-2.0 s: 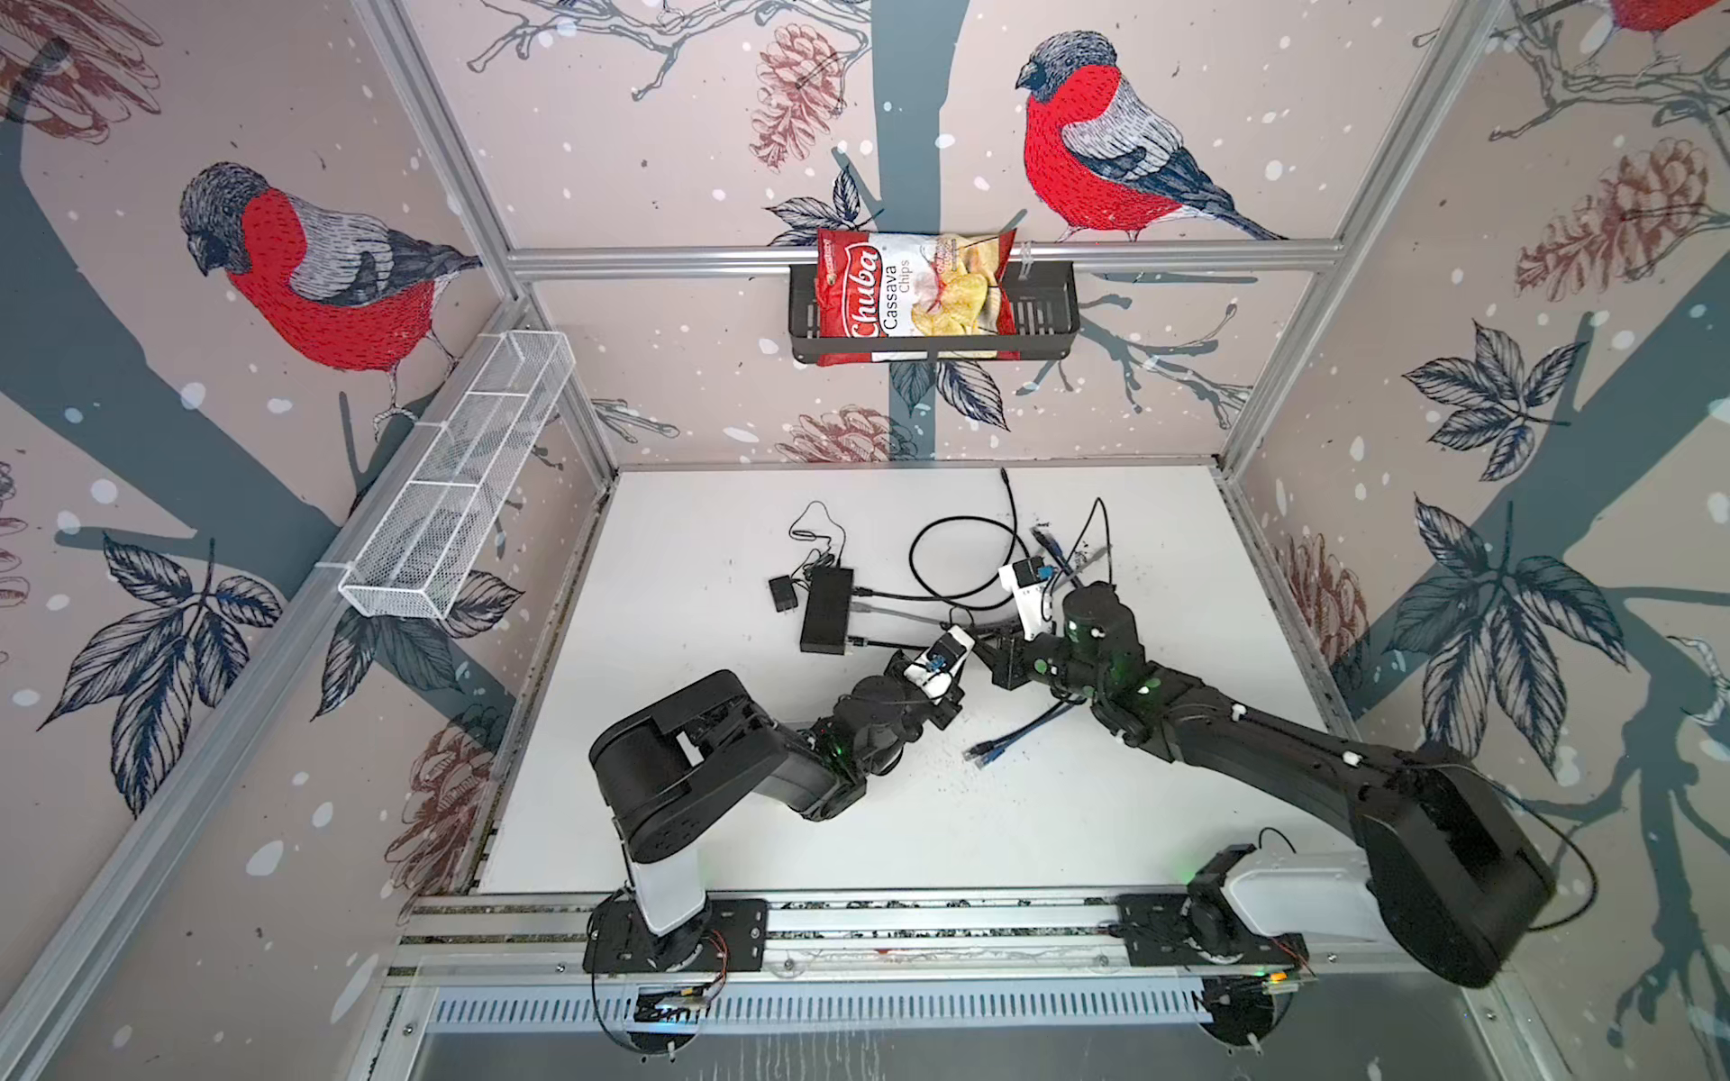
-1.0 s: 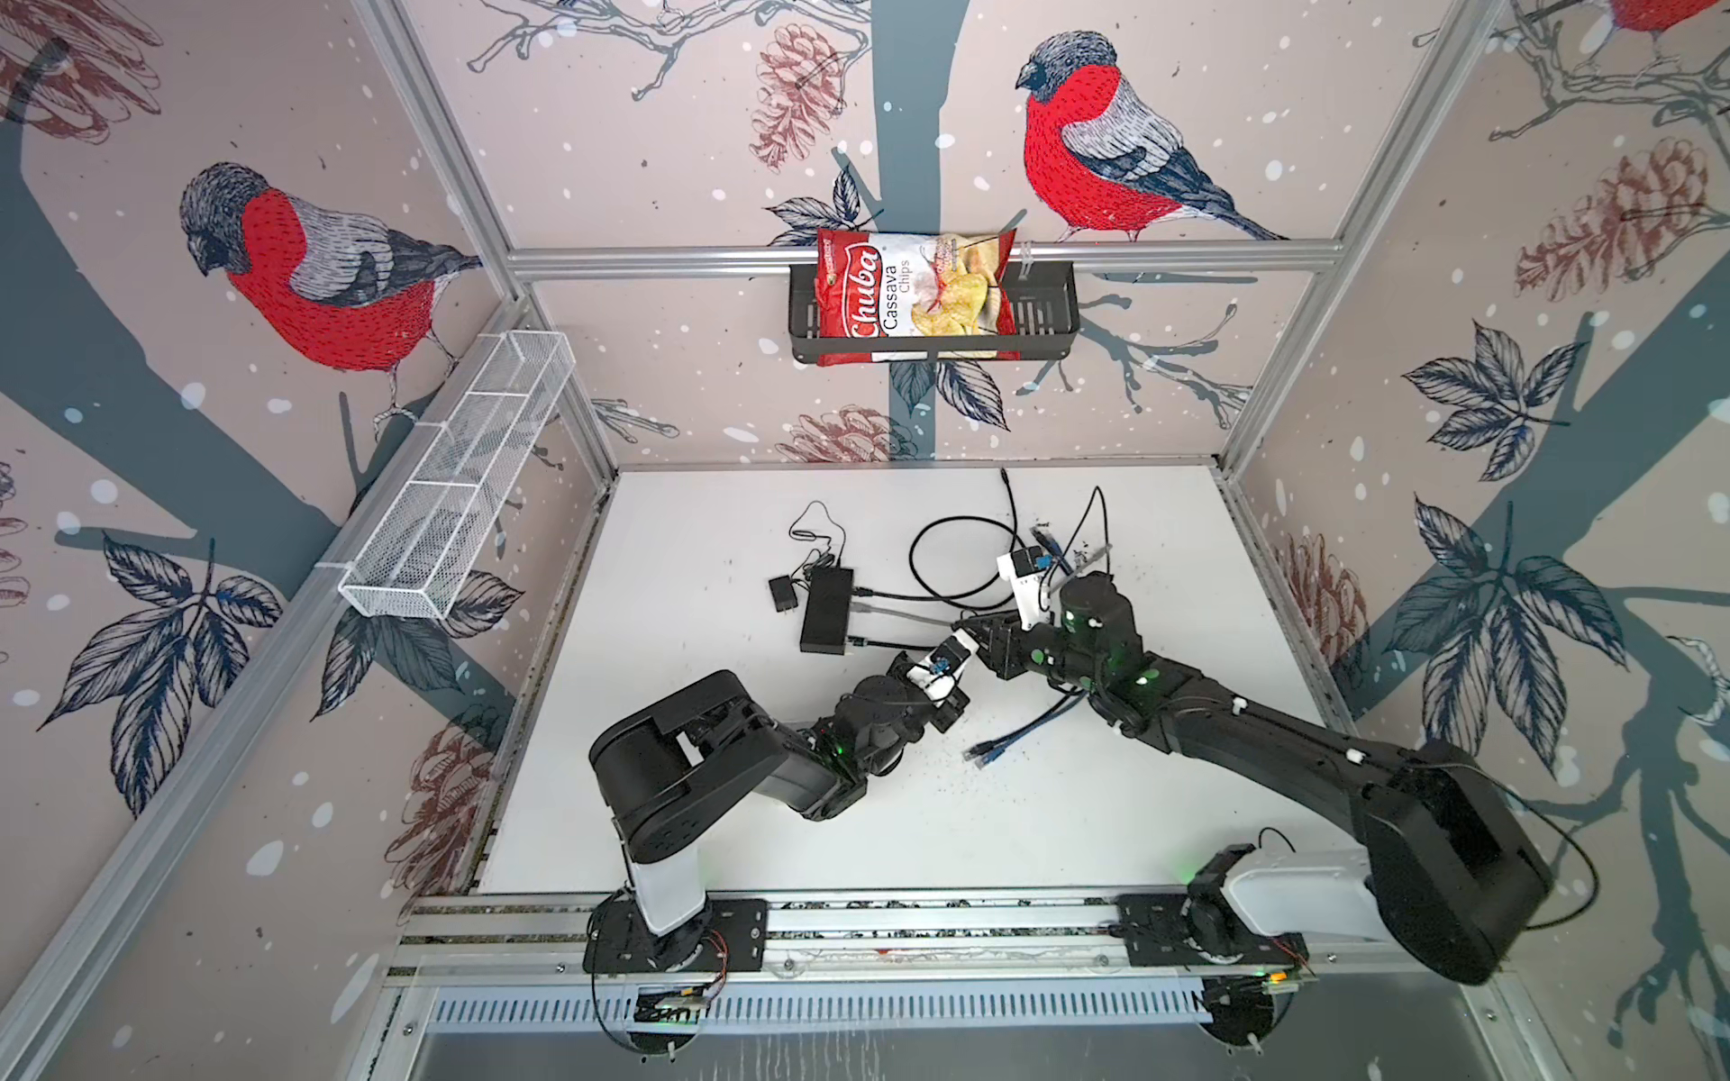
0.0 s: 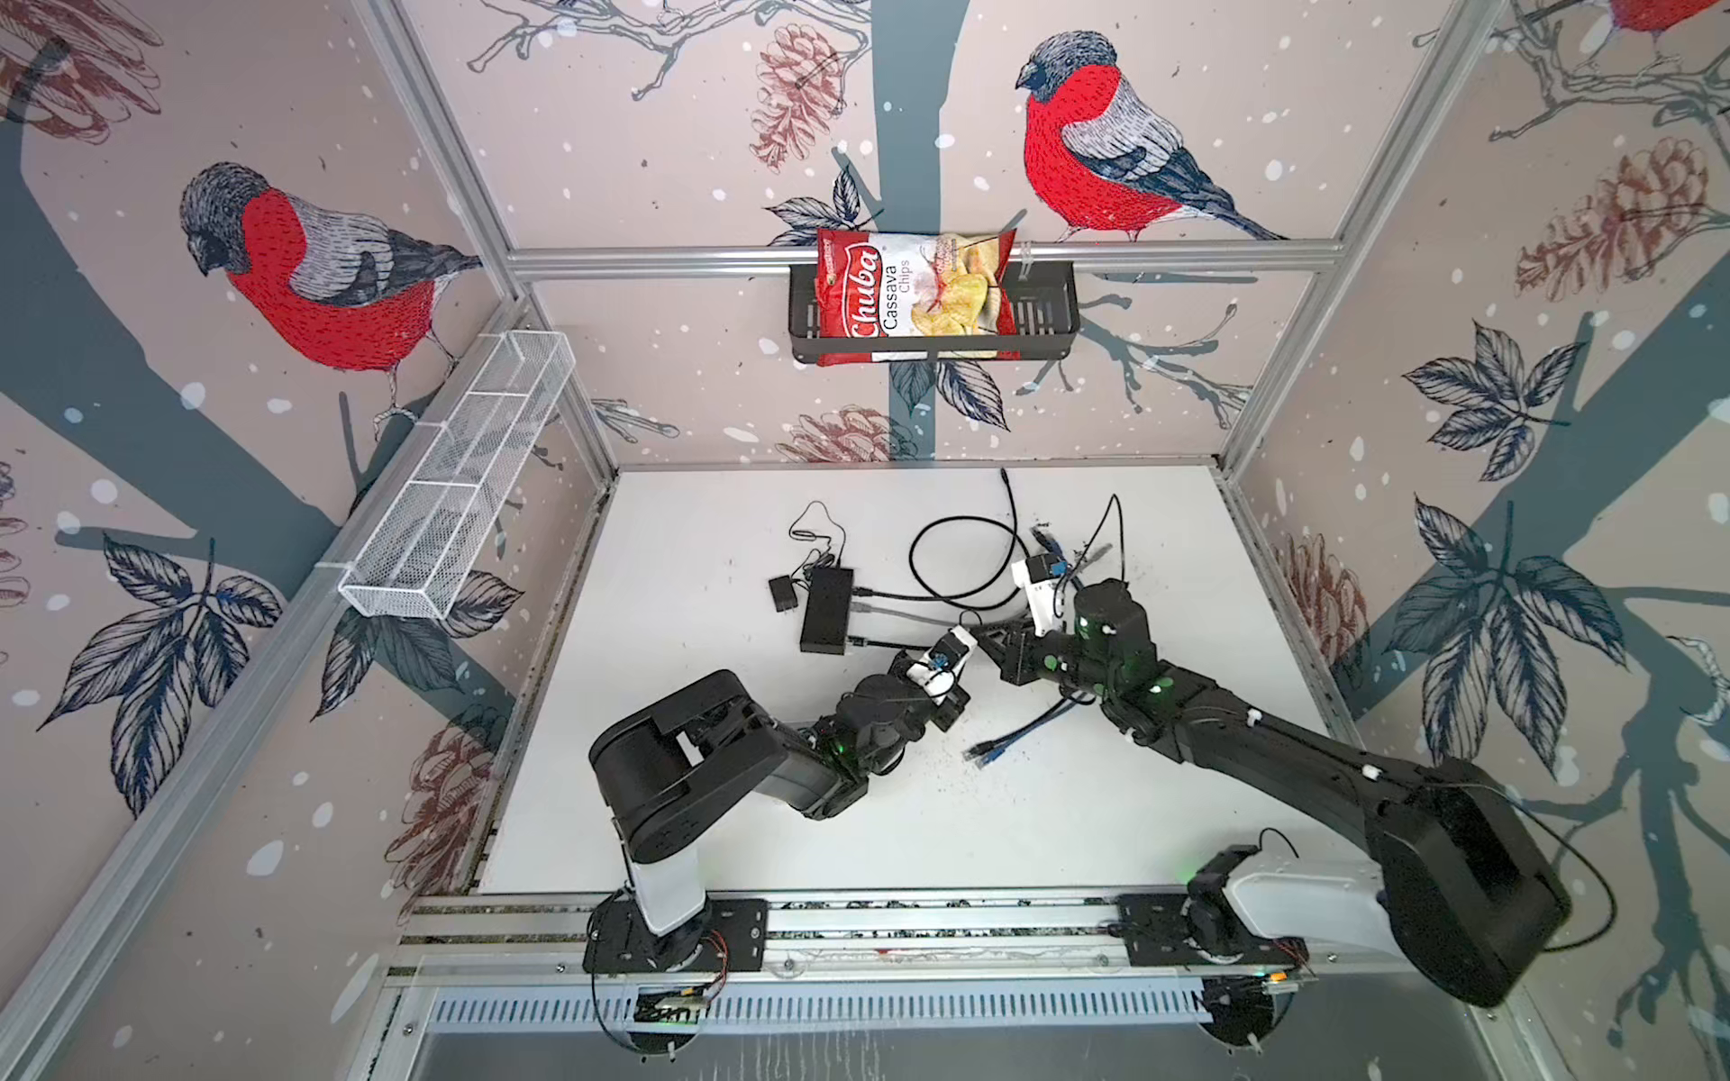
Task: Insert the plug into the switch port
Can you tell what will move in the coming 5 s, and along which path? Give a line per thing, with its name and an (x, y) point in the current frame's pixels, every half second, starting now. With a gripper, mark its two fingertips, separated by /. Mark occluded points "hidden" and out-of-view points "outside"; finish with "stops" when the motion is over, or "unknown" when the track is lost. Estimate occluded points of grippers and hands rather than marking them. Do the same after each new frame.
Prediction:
small white network switch: hidden hidden (797, 773) (797, 773) (797, 773) (797, 773) hidden hidden (926, 706) (939, 701) (943, 697)
robot's left gripper: (970, 645)/(971, 646) (917, 627)/(975, 670) (861, 609)/(928, 620) (789, 705)/(857, 697) (757, 756)/(823, 745) (777, 759)/(821, 755) (807, 725)/(855, 729) (874, 692)/(914, 721) (912, 680)/(945, 720) (924, 675)/(956, 718) (928, 673)/(960, 716)

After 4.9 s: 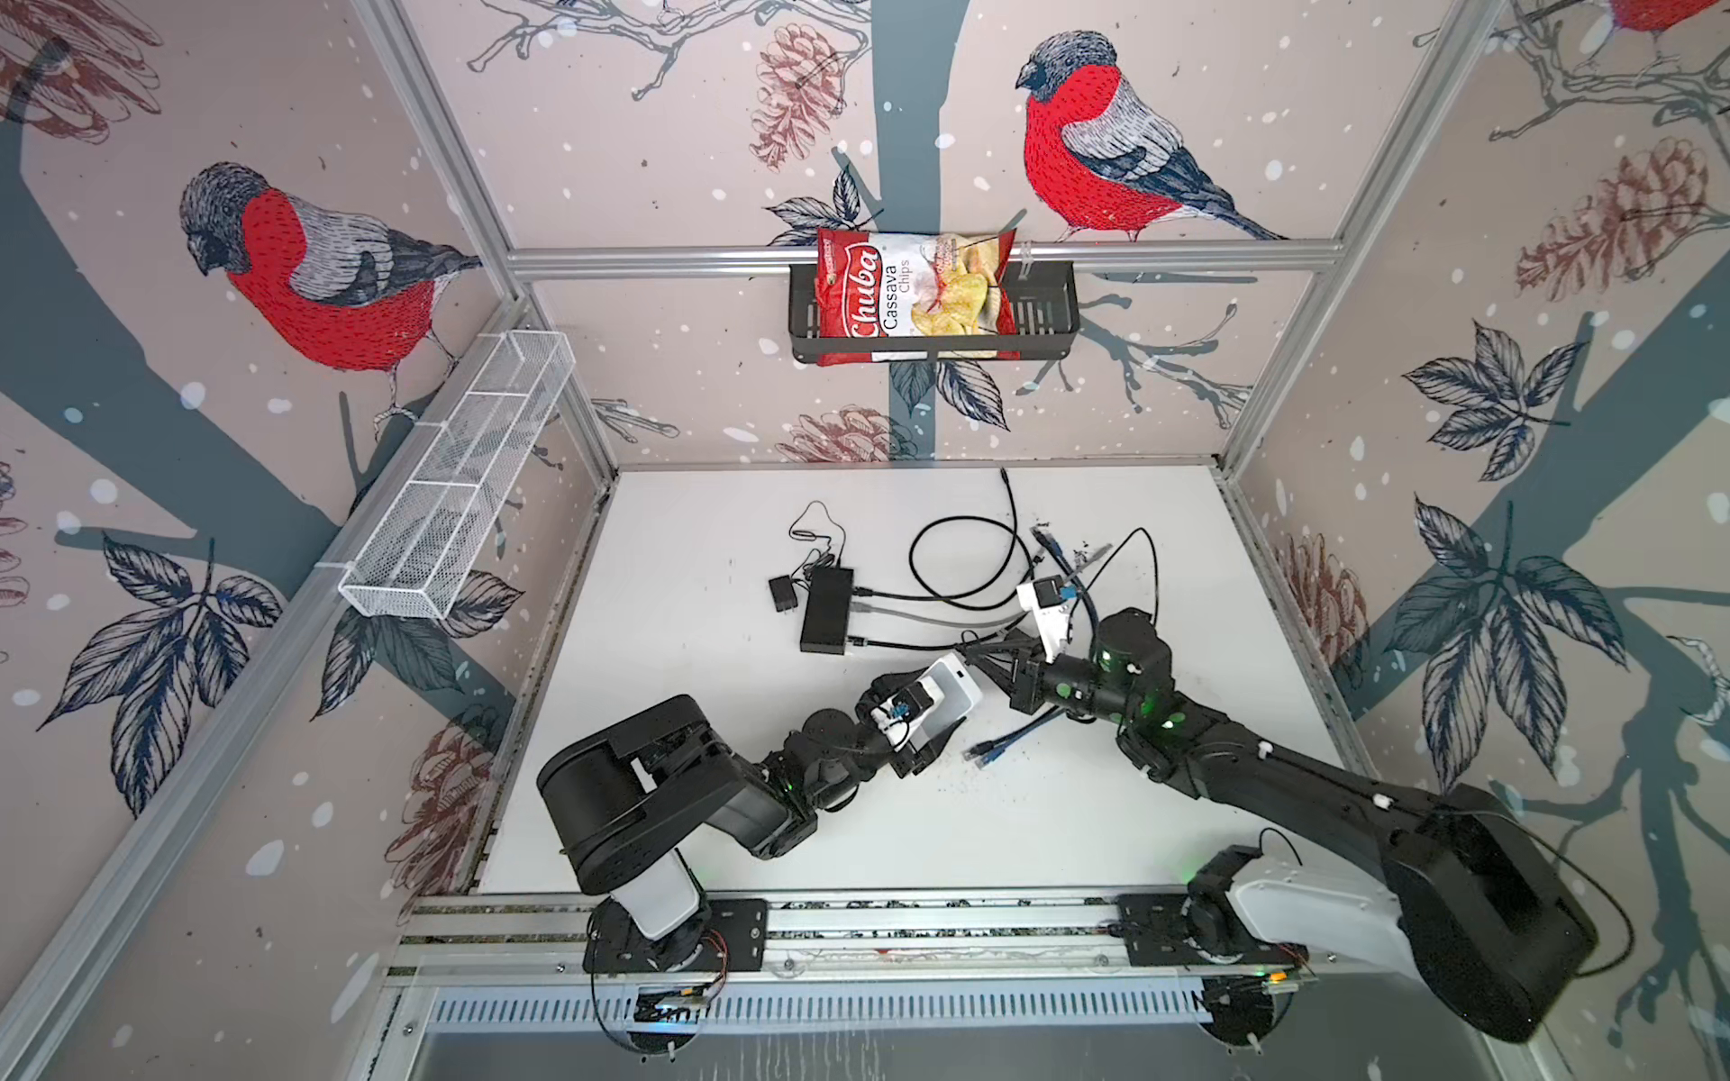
small white network switch: (943, 697) (943, 697) (943, 697) (938, 692) (937, 687) (942, 683) (942, 679) (939, 682) (923, 690) (900, 701) (884, 708)
robot's left gripper: (929, 672)/(960, 715) (929, 676)/(960, 719) (928, 677)/(959, 719) (927, 672)/(960, 714) (928, 659)/(963, 698) (929, 660)/(963, 699) (932, 650)/(968, 689) (923, 661)/(957, 700) (915, 648)/(952, 685) (892, 668)/(933, 693) (848, 711)/(892, 723)
robot's right gripper: (969, 653)/(971, 652) (965, 658)/(966, 657) (967, 663)/(968, 662) (959, 657)/(961, 657) (957, 647)/(958, 646) (957, 650)/(958, 649) (960, 643)/(961, 642) (953, 657)/(954, 656) (943, 638)/(947, 637) (968, 631)/(990, 626) (1023, 598)/(1053, 596)

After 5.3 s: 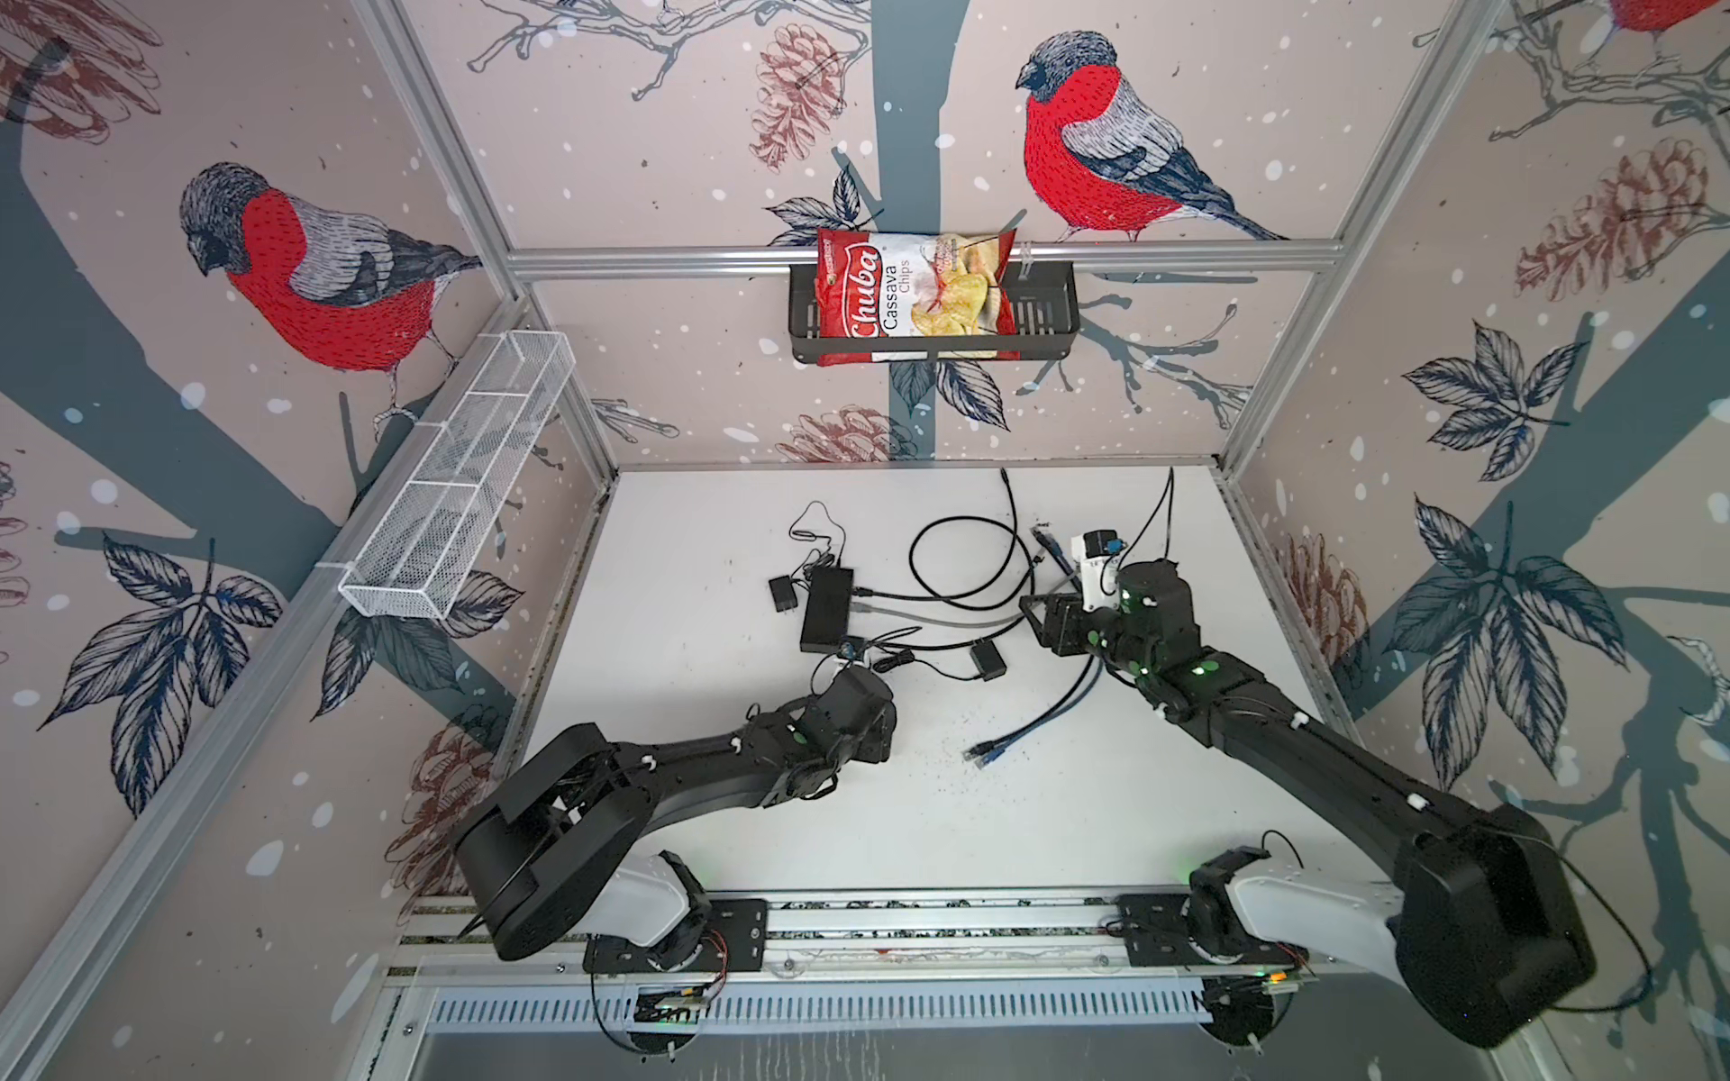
robot's left gripper: (839, 709)/(884, 717) (819, 706)/(883, 714) (842, 679)/(903, 695) (949, 693)/(992, 740) (1001, 702)/(1031, 753) (1013, 710)/(1035, 752) (1022, 698)/(1040, 733) (1030, 702)/(1043, 729) (1035, 712)/(1041, 723) (1046, 704)/(1050, 711) (1041, 689)/(1054, 715)
robot's right gripper: (1023, 600)/(1052, 599) (1025, 601)/(1056, 600) (1031, 597)/(1062, 597) (1083, 596)/(1114, 604) (1123, 591)/(1154, 601) (1123, 604)/(1153, 615) stops

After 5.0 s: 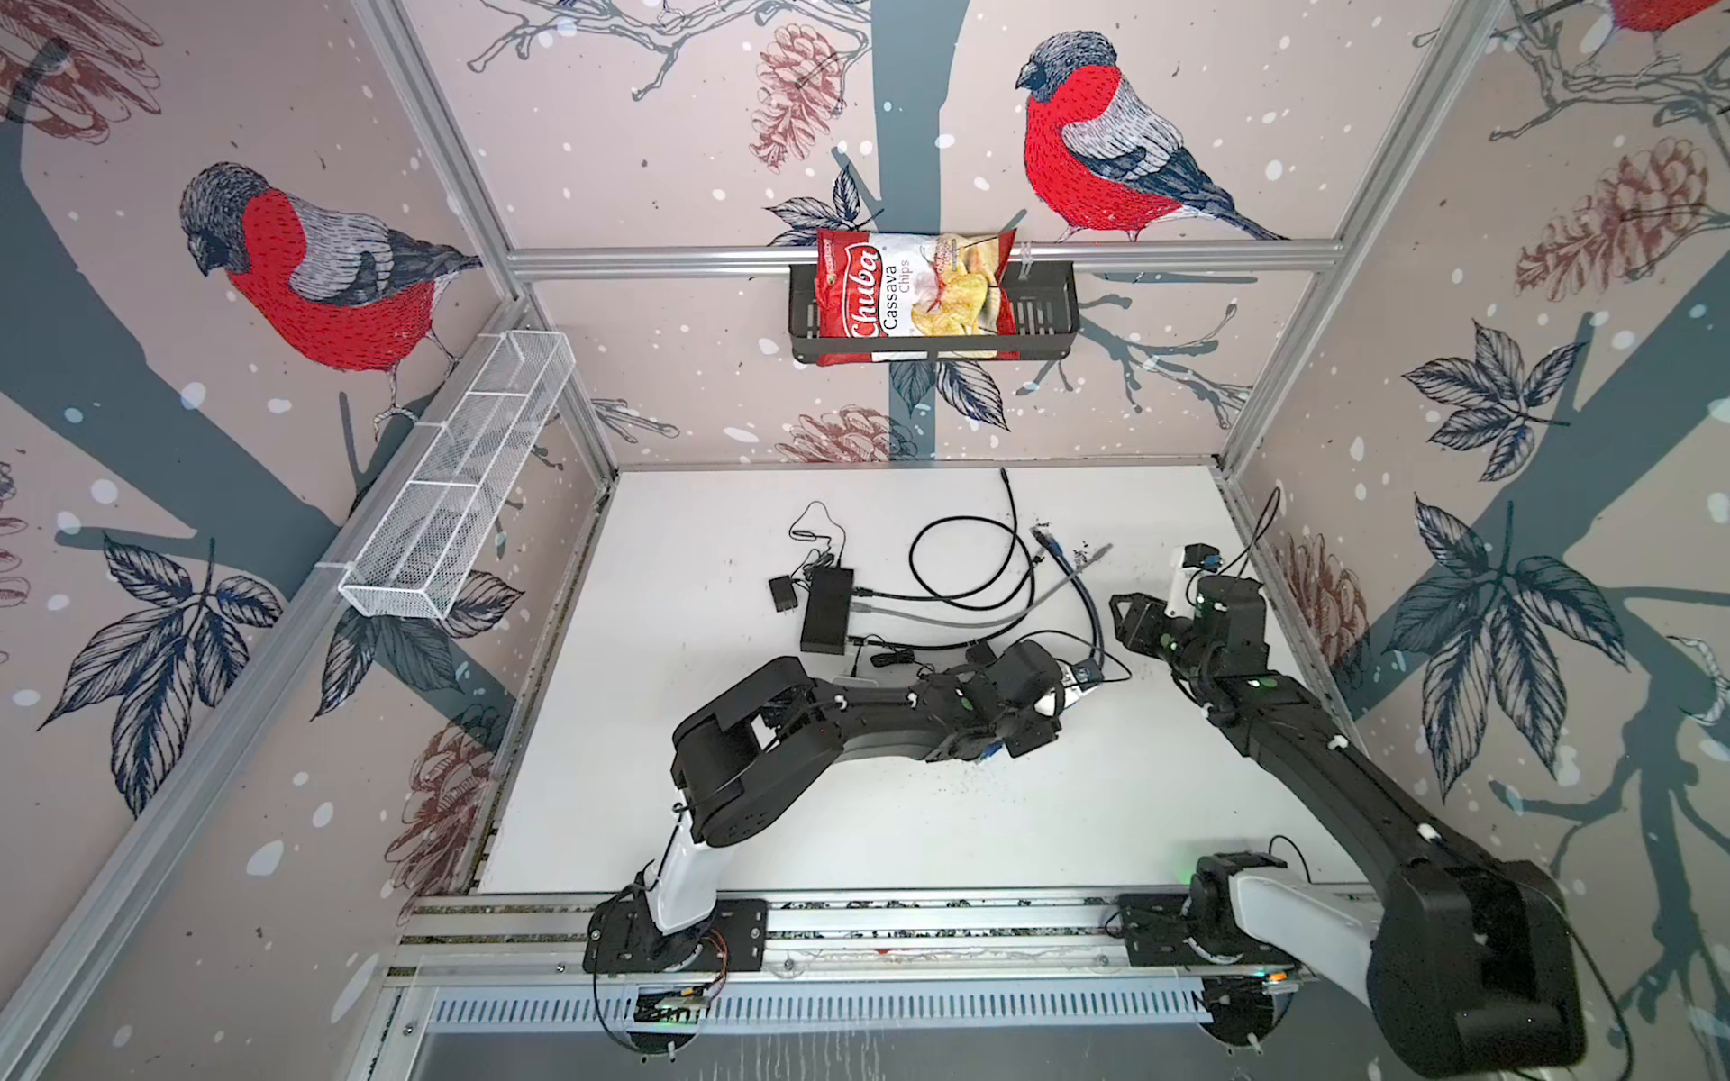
blue ethernet cable: (1071, 657) (1071, 657) (1071, 657) (1071, 651) (1049, 643) (1032, 640) stops
robot's left gripper: (1041, 689)/(1054, 715) (1039, 703)/(1050, 727) (1042, 713)/(1043, 716) (1056, 698)/(1057, 702) (1024, 670)/(1026, 673) (996, 666)/(998, 669) (987, 675)/(989, 678) (986, 681)/(987, 684) (953, 662)/(963, 699) (886, 612)/(929, 674) (884, 668)/(907, 722)
robot's right gripper: (1114, 600)/(1143, 609) (1111, 602)/(1140, 611) (1110, 603)/(1139, 612) (1111, 604)/(1140, 612) (1083, 588)/(1116, 582) (1031, 650)/(1054, 619) (1006, 684)/(1018, 651) (1007, 676)/(1008, 673) (1016, 667)/(1016, 665) stops

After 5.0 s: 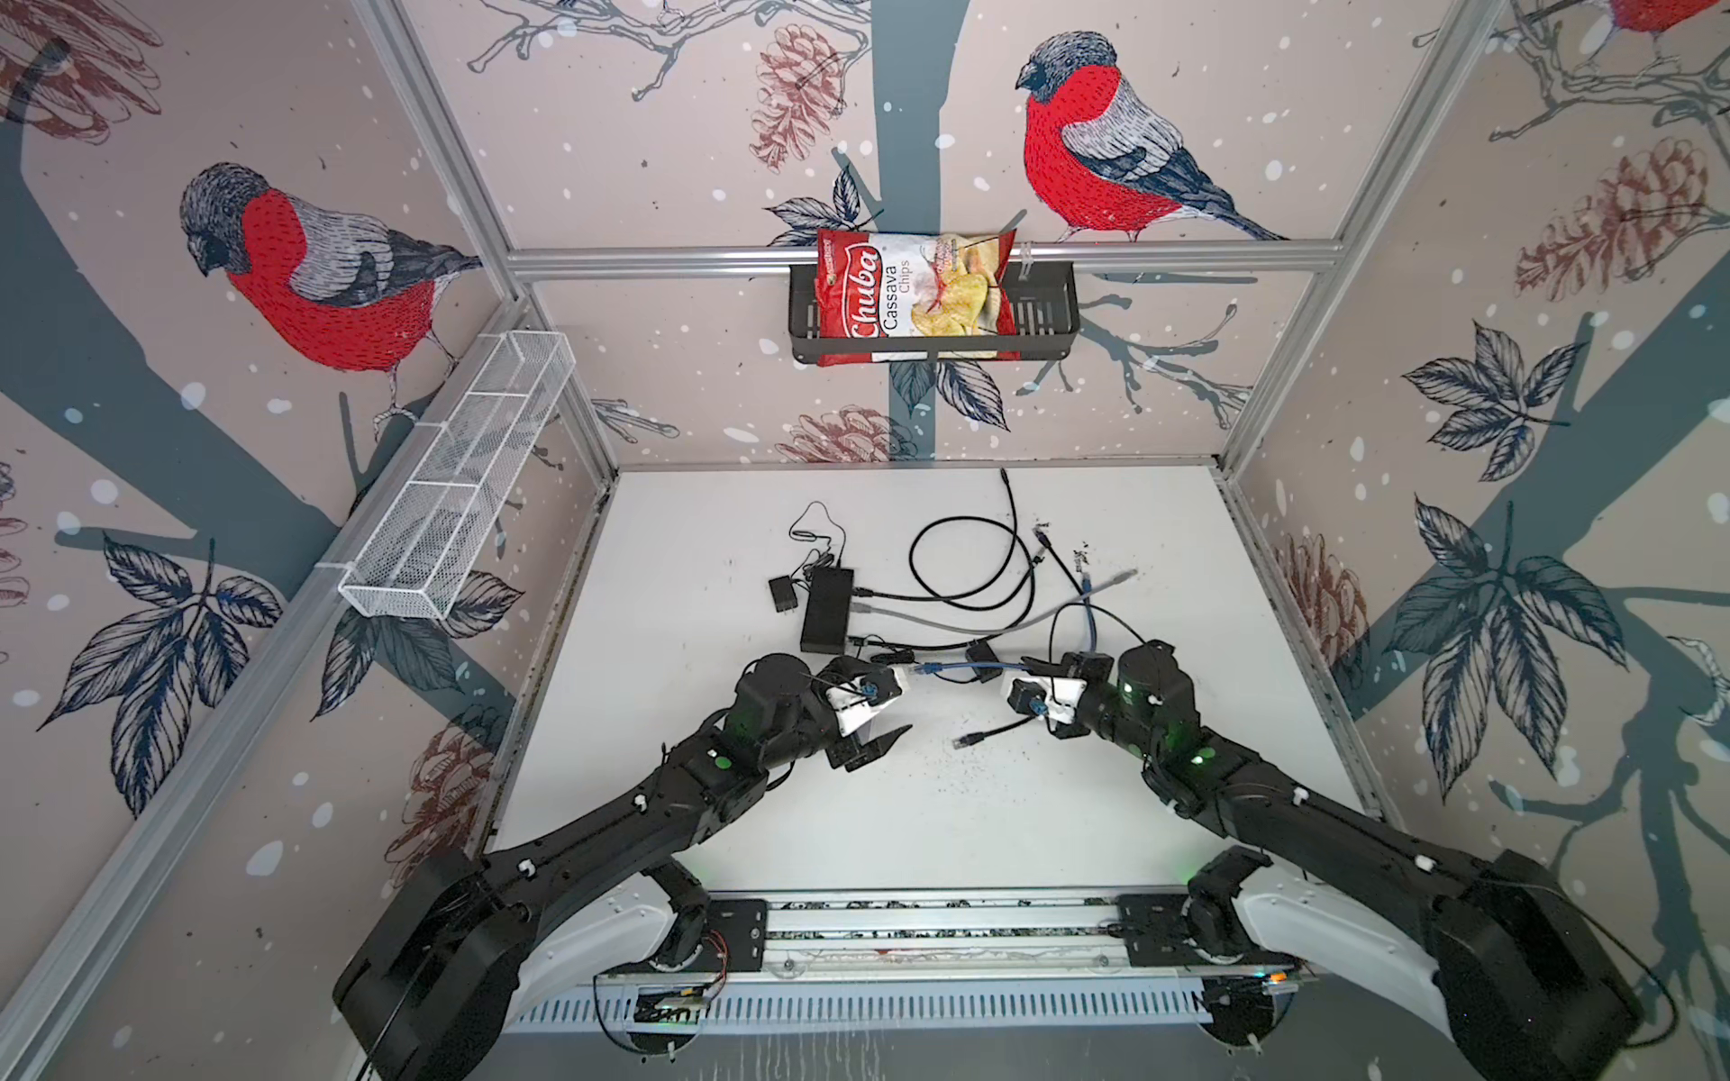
robot's left gripper: (884, 668)/(907, 722) (898, 662)/(912, 705) (916, 667)/(921, 685) (916, 676)/(918, 683) (923, 686)/(924, 694) (931, 697)/(932, 705) (930, 697)/(931, 705) (898, 648)/(928, 712) (829, 654)/(887, 684) (814, 705)/(875, 719) (820, 720)/(881, 735)
robot's right gripper: (1023, 663)/(1024, 660) (1021, 665)/(1022, 662) (1021, 666)/(1022, 663) (1012, 672)/(1016, 657) (982, 704)/(985, 678) (952, 709)/(951, 689) (943, 698)/(943, 698) (948, 701)/(948, 696) (934, 704)/(935, 700) stops

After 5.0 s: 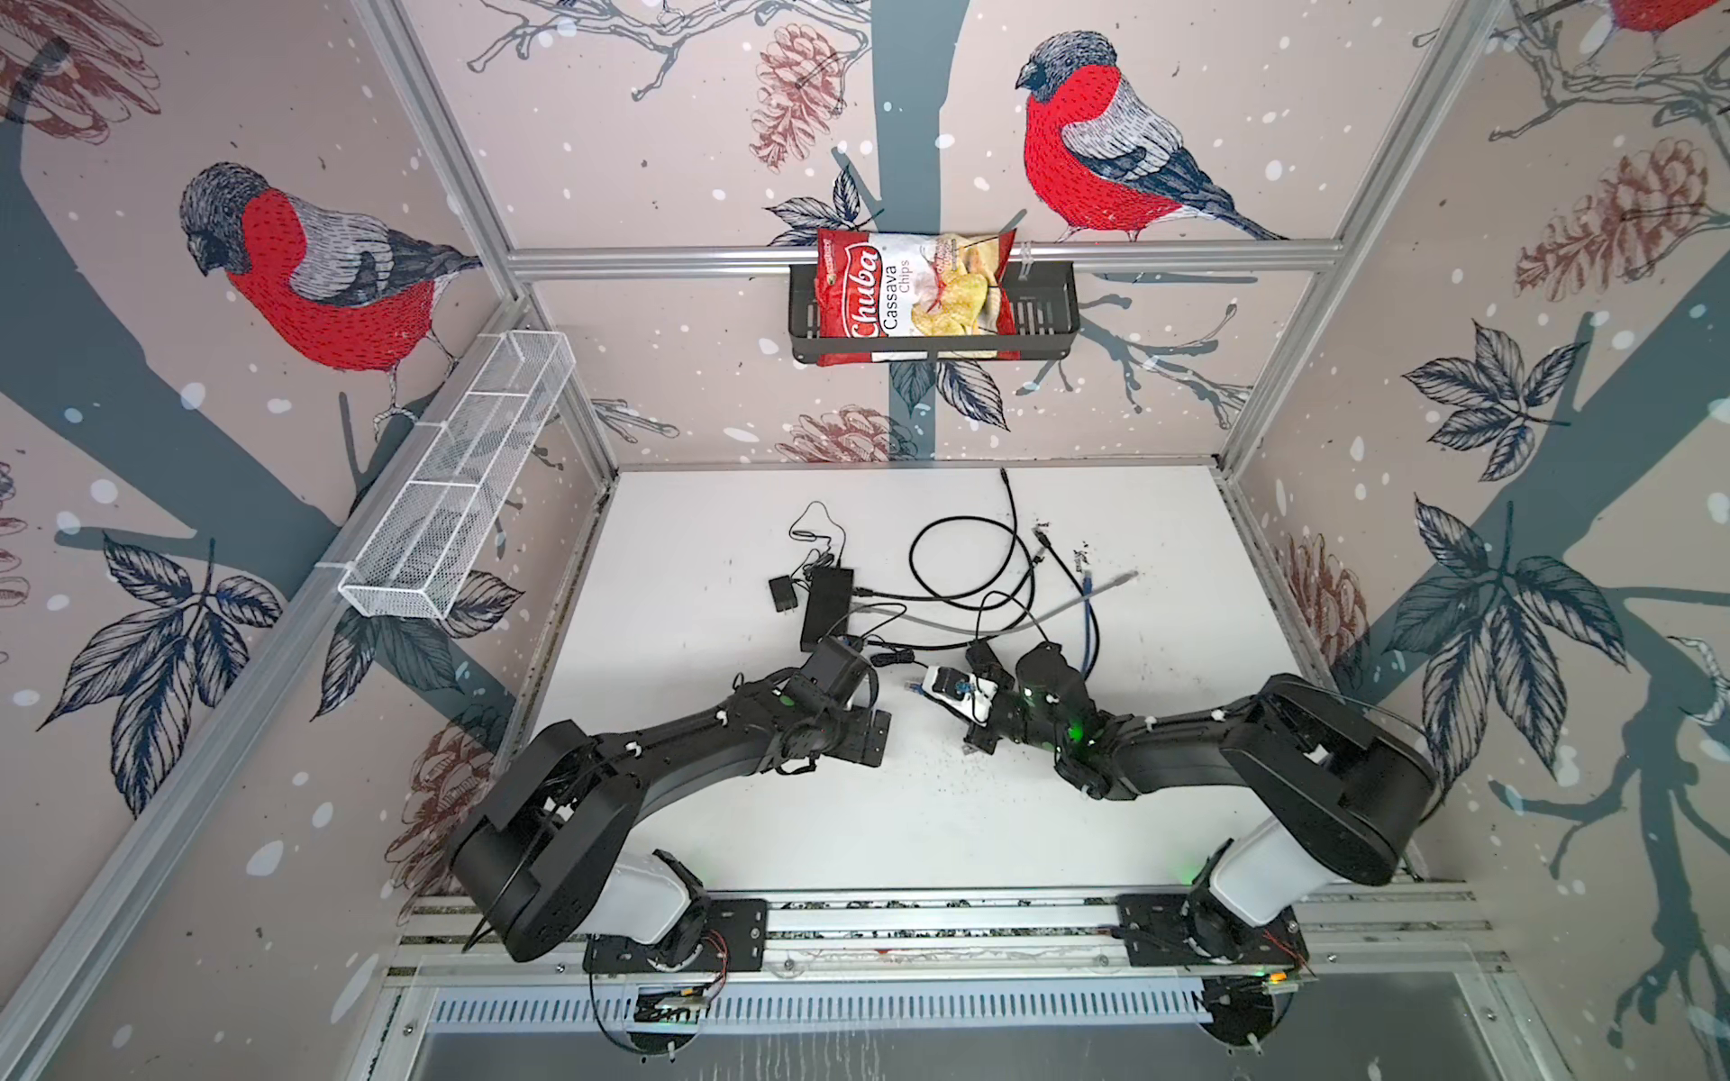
robot's left gripper: (820, 721)/(881, 736) (830, 719)/(868, 730) (840, 712)/(883, 724) (843, 709)/(887, 720) (839, 707)/(883, 717) (842, 708)/(885, 719) (839, 708)/(883, 721) (839, 713)/(883, 733) (837, 712)/(881, 730) (822, 698)/(868, 704) (817, 699)/(862, 702)
robot's right gripper: (928, 694)/(929, 690) (925, 698)/(926, 694) (925, 702)/(926, 697) (921, 696)/(923, 692) (914, 696)/(916, 692) (915, 696)/(916, 692) (903, 696)/(904, 692) (901, 708)/(902, 703) (900, 704)/(901, 700) (911, 669)/(921, 650) (938, 648)/(982, 595)

